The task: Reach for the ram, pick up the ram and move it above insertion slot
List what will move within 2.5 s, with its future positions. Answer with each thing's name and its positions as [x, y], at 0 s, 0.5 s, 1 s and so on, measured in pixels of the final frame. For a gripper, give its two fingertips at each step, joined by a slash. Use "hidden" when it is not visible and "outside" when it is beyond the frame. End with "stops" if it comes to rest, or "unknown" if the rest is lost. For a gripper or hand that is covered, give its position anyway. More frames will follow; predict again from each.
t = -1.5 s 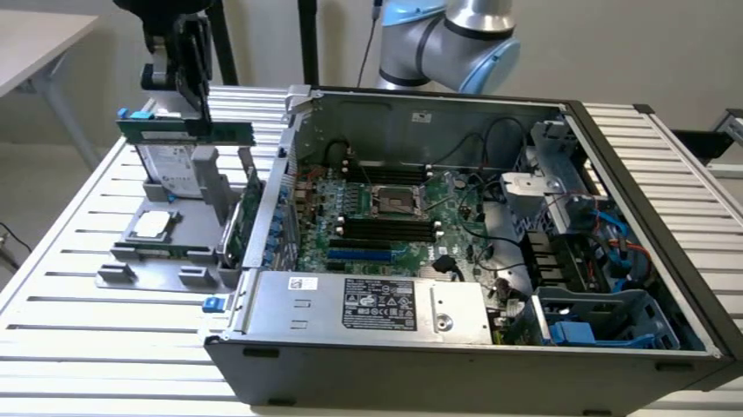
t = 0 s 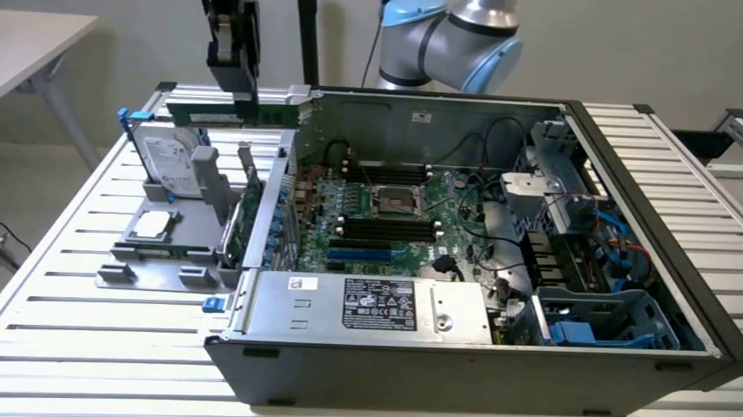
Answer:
green RAM stick: [233, 115] [248, 109] [264, 103] [280, 96] [298, 93] [309, 90]
black robot gripper: [246, 118]/[248, 114] [261, 112]/[263, 107] [277, 105]/[278, 101] [293, 100]/[294, 95] [311, 96]/[313, 91] [323, 94]/[324, 89]

